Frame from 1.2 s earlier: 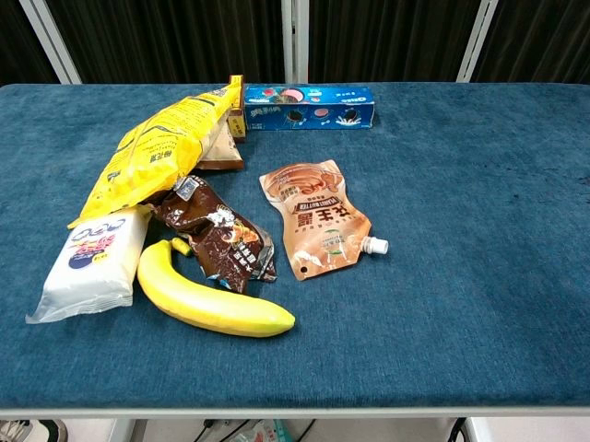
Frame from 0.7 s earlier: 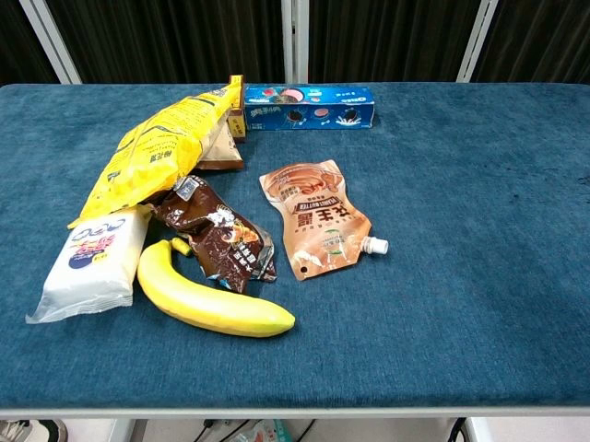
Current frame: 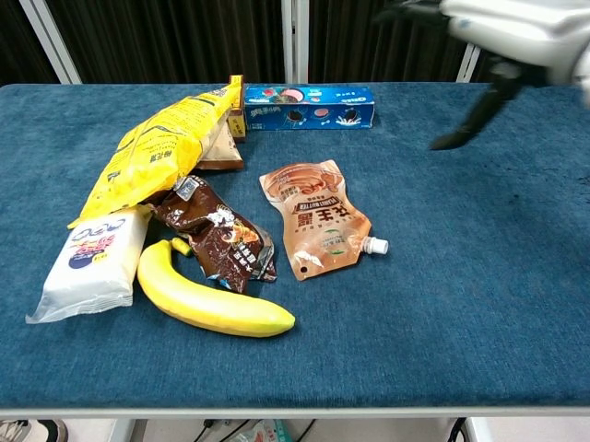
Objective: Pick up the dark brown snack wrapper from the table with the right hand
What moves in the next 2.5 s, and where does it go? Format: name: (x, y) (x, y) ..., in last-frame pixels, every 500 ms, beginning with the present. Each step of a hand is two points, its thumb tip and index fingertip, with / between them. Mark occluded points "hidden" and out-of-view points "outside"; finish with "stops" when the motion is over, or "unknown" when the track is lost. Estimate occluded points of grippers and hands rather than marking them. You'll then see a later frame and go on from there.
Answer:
dark brown snack wrapper: (216, 231) (216, 231) (216, 231) (214, 226) (223, 184) (271, 69)
yellow snack bag: (157, 153) (157, 153) (157, 153) (156, 152) (154, 139) (157, 143)
white plastic packet: (93, 264) (93, 264) (93, 264) (95, 261) (94, 269) (86, 279)
right robot hand: (433, 146)/(376, 18) (251, 233)/(214, 108) (201, 256)/(213, 144) (206, 269)/(220, 179) (238, 212)/(236, 151) (283, 80)/(298, 54)

